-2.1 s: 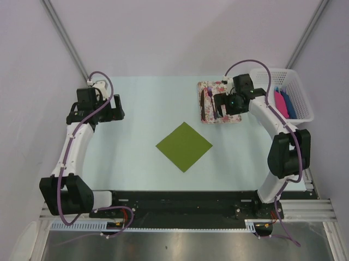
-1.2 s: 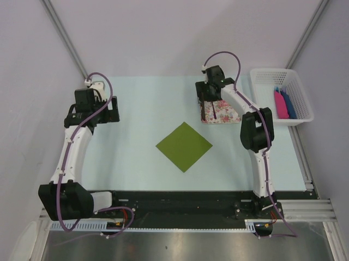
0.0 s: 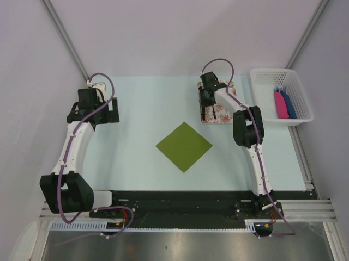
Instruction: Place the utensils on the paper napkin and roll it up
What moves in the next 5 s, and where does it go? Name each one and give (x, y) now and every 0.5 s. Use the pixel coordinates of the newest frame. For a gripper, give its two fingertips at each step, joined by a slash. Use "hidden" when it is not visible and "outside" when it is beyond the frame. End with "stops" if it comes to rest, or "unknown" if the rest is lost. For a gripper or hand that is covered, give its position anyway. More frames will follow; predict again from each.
black knife: (203, 105) (209, 106) (212, 107) (212, 107) (213, 107) (213, 105) (206, 111) (194, 123) (185, 131) (184, 133) (182, 136)
robot's left gripper: (97, 119)/(117, 117) (98, 120)/(117, 119) (98, 120)/(117, 120) (98, 120)/(117, 120) (99, 121)/(118, 121) (99, 118)/(118, 118) (98, 117)/(118, 116) (101, 126)/(120, 125) stops
robot's right gripper: (203, 106)/(206, 106) (212, 109)/(213, 108) (213, 110)/(215, 109) (212, 111)/(216, 110) (215, 110)/(215, 110) (215, 109)/(215, 109) (208, 111)/(208, 111) (192, 131)/(192, 131) (185, 134)/(185, 134) (185, 137)/(185, 137) (183, 137)/(183, 137)

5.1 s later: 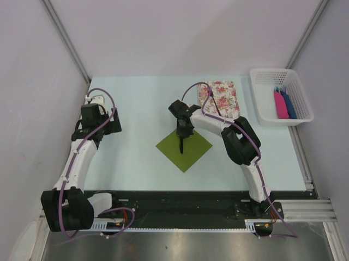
purple fork: (215, 102) (215, 102) (215, 102) (215, 102) (215, 102) (215, 102) (215, 102) (215, 102) (216, 103) (203, 112) (187, 127)
robot's left gripper: (99, 128)/(118, 125) (100, 129)/(118, 125) (100, 129)/(119, 126) (100, 129)/(119, 126) (101, 123)/(120, 120) (109, 102)/(126, 102) (110, 106)/(128, 105) (110, 107)/(127, 106) (107, 107)/(125, 107) (98, 101)/(118, 101) (105, 106)/(124, 107)
robot's right gripper: (183, 138)/(183, 138) (183, 138)/(183, 138) (183, 136)/(183, 136) (182, 139)/(184, 139) (178, 127)/(192, 127) (205, 99)/(218, 96) (212, 101)/(217, 100) (213, 100)/(216, 99) (214, 101)/(214, 101) (213, 95)/(213, 95) (189, 124)/(189, 124)

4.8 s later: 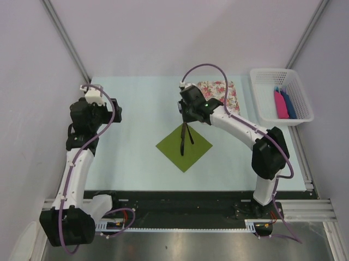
purple fork: (185, 122) (189, 133) (187, 137) stops
robot's left gripper: (101, 108)/(120, 108) (111, 109)/(129, 111) (111, 110)/(129, 111) (112, 112)/(130, 113) (115, 116)/(132, 118) (118, 119)/(135, 124) (157, 145)/(162, 160) (177, 168)/(177, 177) (184, 170)/(183, 177) (185, 172)/(185, 172) (186, 175)/(186, 175)
robot's right gripper: (186, 117)/(186, 117) (189, 130)/(189, 130) (188, 134)/(188, 134) (187, 134)/(188, 134) (188, 133)/(188, 133) (185, 131)/(189, 132) (188, 124)/(200, 125) (194, 137)/(203, 138) (199, 135)/(207, 138) stops

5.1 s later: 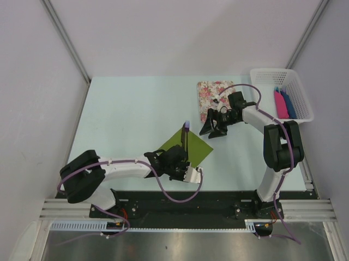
robot's left gripper: (187, 176)/(187, 176) (189, 165)/(189, 165) (187, 154)/(187, 154) (187, 147)/(187, 147) (186, 147)/(186, 147) (186, 146)/(186, 146) (178, 140)/(180, 144) (181, 156)/(182, 157) (180, 159)/(180, 159) stops
robot's right gripper: (200, 134)/(208, 137) (199, 136)/(206, 138) (200, 141)/(203, 142) (196, 146)/(197, 146) (192, 151)/(193, 152) (192, 156)/(192, 157) (192, 157)/(192, 157) (192, 157)/(192, 157) (192, 157)/(192, 157) (193, 156)/(194, 156) (198, 159)/(198, 159)

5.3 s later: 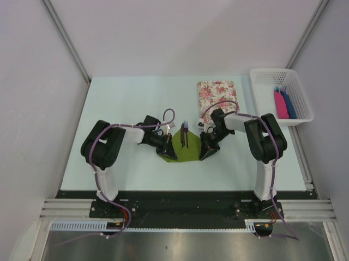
robot's left gripper: (177, 158)/(177, 158) (177, 158)/(177, 158) (176, 159)/(176, 159) (184, 151)/(184, 151) (189, 151)/(189, 150) stops
robot's right gripper: (200, 159)/(200, 159) (189, 157)/(189, 157) (192, 160)/(192, 160) (192, 160)/(192, 160) (192, 160)/(192, 160) (192, 160)/(192, 160) (192, 155)/(193, 155) (195, 157)/(196, 157) (207, 145)/(215, 147) (203, 146)/(210, 149) (196, 147)/(200, 152)

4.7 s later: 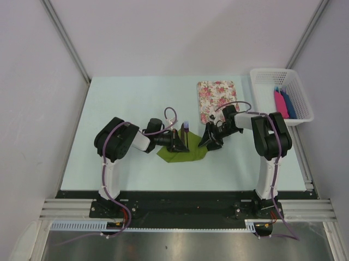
robot's left gripper: (189, 151)/(189, 151) (189, 150)/(189, 150) (189, 150)/(189, 150) (189, 150)/(189, 150) (189, 150)/(189, 150) (188, 148)/(188, 148) (184, 151)/(184, 151) (183, 153)/(183, 153) (183, 153)/(183, 153) (183, 152)/(183, 152) (178, 147)/(178, 147)
robot's right gripper: (199, 147)/(204, 151) (196, 144)/(201, 151) (192, 147)/(199, 155) (197, 148)/(199, 149) (191, 149)/(191, 149) (190, 150)/(190, 150) (190, 150)/(190, 150) (188, 150)/(188, 150) (185, 149)/(185, 149) (182, 151)/(182, 151) (182, 151)/(182, 151)

